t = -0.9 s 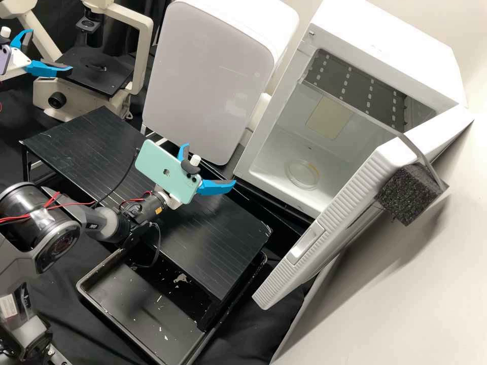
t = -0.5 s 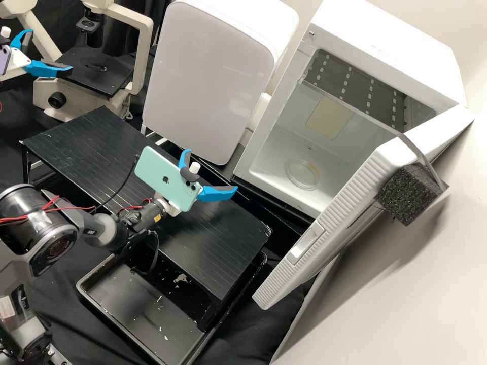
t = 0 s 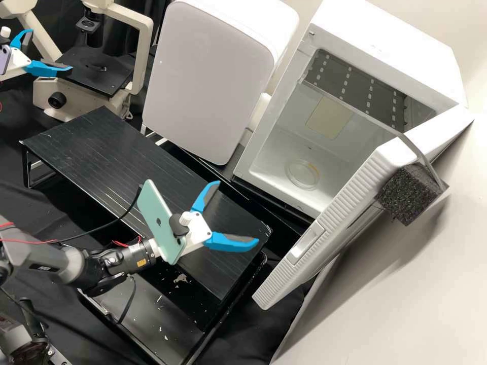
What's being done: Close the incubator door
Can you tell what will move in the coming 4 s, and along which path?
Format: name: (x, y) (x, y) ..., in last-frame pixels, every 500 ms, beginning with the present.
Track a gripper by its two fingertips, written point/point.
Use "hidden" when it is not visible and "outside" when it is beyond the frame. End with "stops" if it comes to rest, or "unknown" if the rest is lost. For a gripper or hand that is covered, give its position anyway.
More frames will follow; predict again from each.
white incubator door with foam block: (362, 204) (362, 204) (362, 204) (362, 204) (358, 198) (346, 177) (338, 163) (338, 163) (336, 155)
robot's right gripper: (253, 243)/(215, 182) (260, 292)/(241, 217) (280, 306)/(265, 235) (280, 299)/(263, 225) (272, 287)/(250, 212) (234, 226)/(189, 160) (220, 205)/(168, 146) (241, 228)/(202, 170) (250, 210)/(210, 155)

